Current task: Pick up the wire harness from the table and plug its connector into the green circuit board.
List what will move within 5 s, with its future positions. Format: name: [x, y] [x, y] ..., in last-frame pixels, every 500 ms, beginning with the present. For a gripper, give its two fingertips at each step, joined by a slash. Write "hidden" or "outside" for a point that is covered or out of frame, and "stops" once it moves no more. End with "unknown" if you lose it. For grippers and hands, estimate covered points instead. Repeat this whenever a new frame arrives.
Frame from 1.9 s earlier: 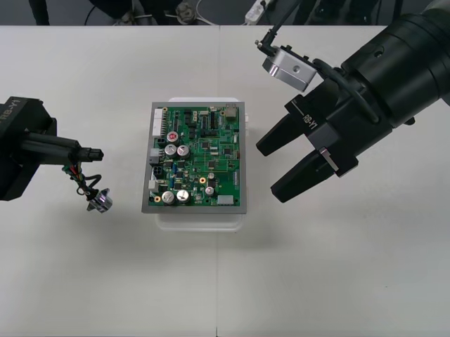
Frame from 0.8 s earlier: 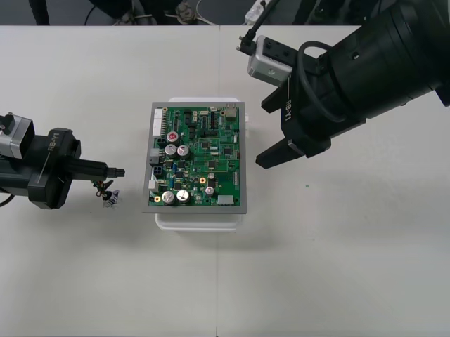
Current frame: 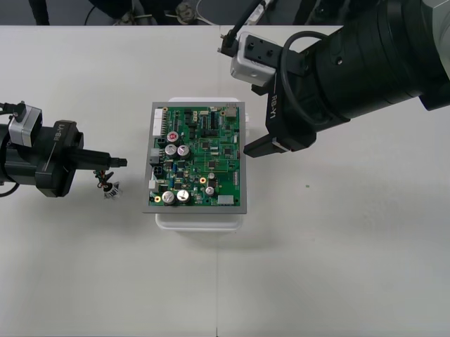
wire harness with black connector: [110, 178] [112, 175] [114, 172] [116, 169] [119, 167] [123, 167] [127, 168] [130, 171] stops
robot's left gripper: [105, 165]/[105, 165] [106, 163]/[106, 162] [107, 159]/[107, 159] [109, 156]/[109, 155] [114, 156]/[115, 155] [121, 158]/[121, 157] [123, 157]/[123, 157] [126, 161]/[126, 160] stops
robot's right gripper: [249, 146]/[255, 91] [233, 151]/[239, 94] [228, 152]/[234, 96] [217, 161]/[222, 105] [215, 168]/[218, 112] [215, 173]/[218, 118] [214, 173]/[216, 118] stops

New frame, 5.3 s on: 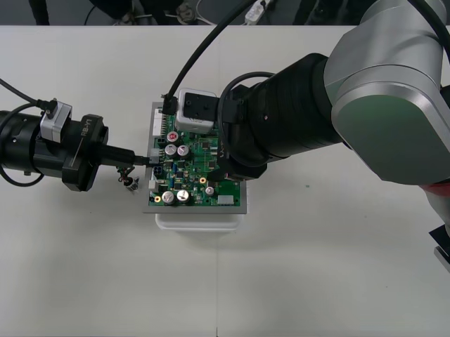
robot's left gripper: [129, 163]/[129, 163] [129, 163]/[130, 163] [130, 163]/[130, 163] [130, 163]/[131, 163] [131, 164]/[131, 163] [134, 165]/[135, 164] [138, 165]/[138, 164] [138, 165]/[138, 164] [137, 168]/[139, 162] [129, 191]/[144, 141] [122, 190]/[137, 140]

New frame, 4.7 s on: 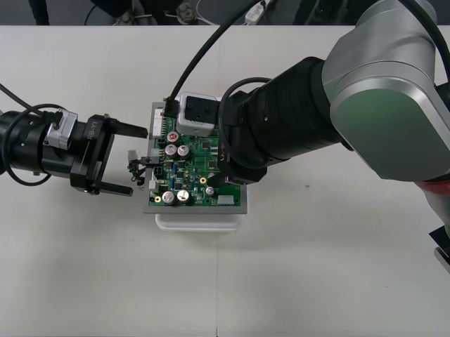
robot's left gripper: [128, 192]/[143, 141] [114, 190]/[129, 140] [95, 183]/[113, 134] [94, 166]/[111, 114] [93, 129]/[102, 73] [103, 132]/[113, 71] [102, 140]/[108, 82] [102, 147]/[107, 87] [107, 159]/[110, 105] [113, 158]/[115, 107] [108, 162]/[110, 111]
robot's right gripper: [212, 176]/[215, 122] [212, 176]/[215, 123] [213, 185]/[214, 131] [238, 178]/[238, 124] [269, 174]/[265, 122] [298, 164]/[291, 112] [319, 162]/[312, 113] [332, 166]/[324, 118] [346, 163]/[334, 114] [349, 162]/[339, 112] [345, 158]/[339, 107]

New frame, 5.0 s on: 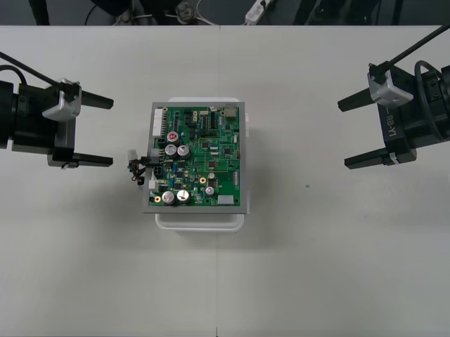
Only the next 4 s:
robot's left gripper: [108, 162]/[110, 111] [111, 164]/[115, 113] [117, 157]/[121, 104] [126, 151]/[131, 100] stops
robot's right gripper: [345, 158]/[339, 107] [346, 156]/[340, 105] [352, 162]/[347, 111] [355, 169]/[353, 117] [345, 179]/[346, 126] [351, 179]/[354, 127] [351, 177]/[354, 124] [353, 175]/[357, 121] [353, 175]/[357, 120]

